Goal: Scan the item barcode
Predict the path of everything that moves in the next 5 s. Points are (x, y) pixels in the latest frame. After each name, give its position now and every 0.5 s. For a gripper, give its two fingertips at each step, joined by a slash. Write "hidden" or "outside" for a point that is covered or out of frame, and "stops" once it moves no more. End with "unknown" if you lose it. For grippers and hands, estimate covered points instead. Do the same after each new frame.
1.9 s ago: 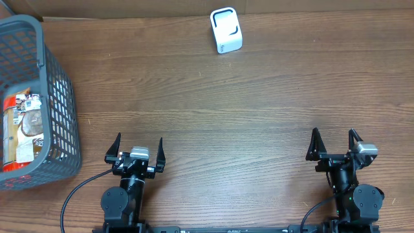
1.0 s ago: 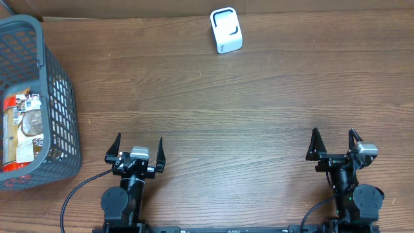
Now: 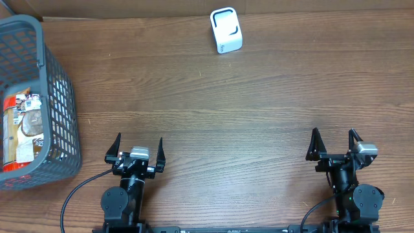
robot's left gripper: (123, 134)/(158, 139) (123, 134)/(158, 139) (123, 134)/(158, 139) (122, 134)/(158, 139) (124, 132)/(160, 138) (126, 124)/(163, 132) (132, 80)/(168, 95) (151, 61)/(181, 73) (92, 59)/(128, 46) outside (3, 115)/(26, 87)

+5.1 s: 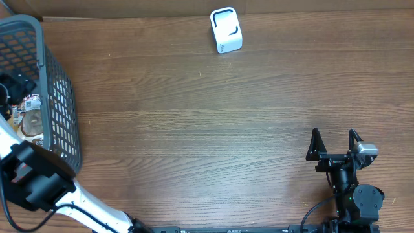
grey plastic basket: (34, 102) (34, 102) (34, 102) (34, 100) (36, 95) (43, 87) stops
white tube with gold cap: hidden hidden hidden hidden hidden (26, 79) (22, 70) (24, 49) (126, 39) (189, 86) (200, 111)
beige and brown snack pouch: (35, 127) (35, 127) (35, 127) (38, 122) (45, 108) (52, 111) stops
spaghetti pack with red ends: (17, 131) (17, 131) (17, 131) (17, 131) hidden (37, 113) stops
robot's left gripper: (11, 114)/(34, 88) (36, 112)/(56, 92) (48, 112)/(68, 94) (65, 108)/(65, 107) (34, 87)/(35, 86) (15, 65)/(16, 64) (18, 61)/(19, 61) (25, 40)/(26, 39) (127, 17)/(128, 17) (196, 86)/(197, 86) (196, 103)/(197, 103)

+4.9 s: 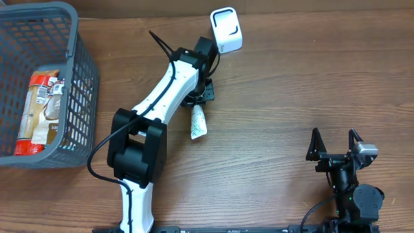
white tube with gold cap: (199, 108) (205, 120) (250, 120) (263, 124) (275, 128) stops
beige and brown snack pouch: (53, 112) (53, 112) (53, 112) (53, 112) (53, 112) (53, 112) (53, 112) (53, 112) (53, 112) (53, 112) (43, 85)
robot's left gripper: (196, 102)/(197, 102) (206, 117)/(207, 117) (253, 116)/(255, 116) (249, 121)/(278, 114) (190, 56)/(220, 49) (22, 73)/(52, 44) (28, 109)/(52, 84) (42, 110)/(69, 96) (54, 109)/(68, 102) (64, 105)/(65, 104) (37, 79)/(38, 78)

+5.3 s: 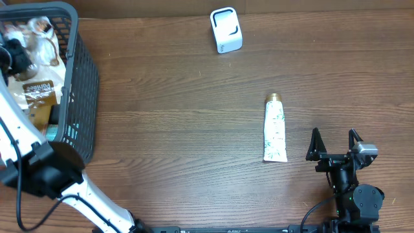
beige and brown snack pouch: (35, 65) (89, 69) (143, 73) (192, 85) (220, 131) stops
robot's left gripper: (21, 63)/(21, 63) outside (98, 39)/(99, 39) (195, 87)/(196, 87) (205, 116)/(231, 120) (170, 42)/(203, 45) outside/(26, 28) outside/(29, 81) (12, 105)/(41, 93) (14, 109)/(45, 101) (28, 116)/(52, 110)

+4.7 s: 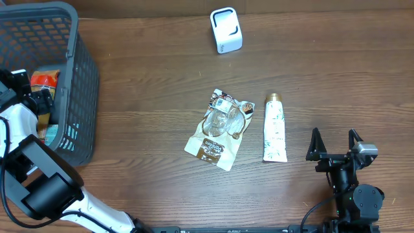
beige and brown snack pouch: (220, 131) (220, 131) (220, 131) (220, 131) (220, 131) (220, 131) (220, 131) (225, 129) (230, 128) stops
spaghetti pack with red ends: (38, 112) (39, 110) (31, 97) (13, 75) (21, 57) (119, 89) (168, 125) (176, 127) (184, 129) (189, 131) (189, 131)
small teal packet: (61, 137) (66, 135) stops
robot's left gripper: (15, 109)/(45, 103) (36, 112)/(40, 111) (41, 107)/(42, 107) outside (7, 40)/(8, 40) (130, 78)/(131, 78) (170, 118)/(171, 118) (168, 101)/(198, 99) (52, 50)/(89, 30) (26, 127)/(36, 92) (63, 143)/(70, 115)

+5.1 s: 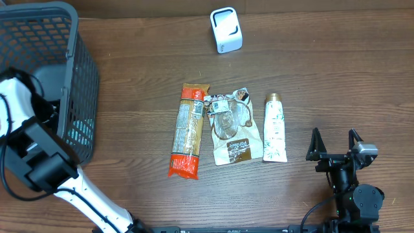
small teal packet: (69, 133) (74, 131) (73, 123) (47, 86) (81, 29) (150, 81) (166, 116) stops
robot's left gripper: (68, 146)/(76, 119) (74, 139)/(80, 123) (78, 130)/(78, 129) (45, 85)/(46, 85) (61, 20)/(62, 19) (161, 84)/(162, 84) (169, 118)/(174, 118) (152, 105)/(177, 103) (128, 43)/(164, 42) (94, 44)/(144, 44) (97, 44)/(145, 43)
robot's right gripper: (316, 129)/(350, 130) (316, 129)/(350, 130) (316, 129)/(350, 130) (316, 129)/(350, 130) (316, 129)/(350, 130) (316, 129)/(350, 130) (316, 129)/(350, 130) (316, 129)/(350, 130) (316, 129)/(350, 130) (305, 127)/(337, 118) (275, 105)/(304, 102)

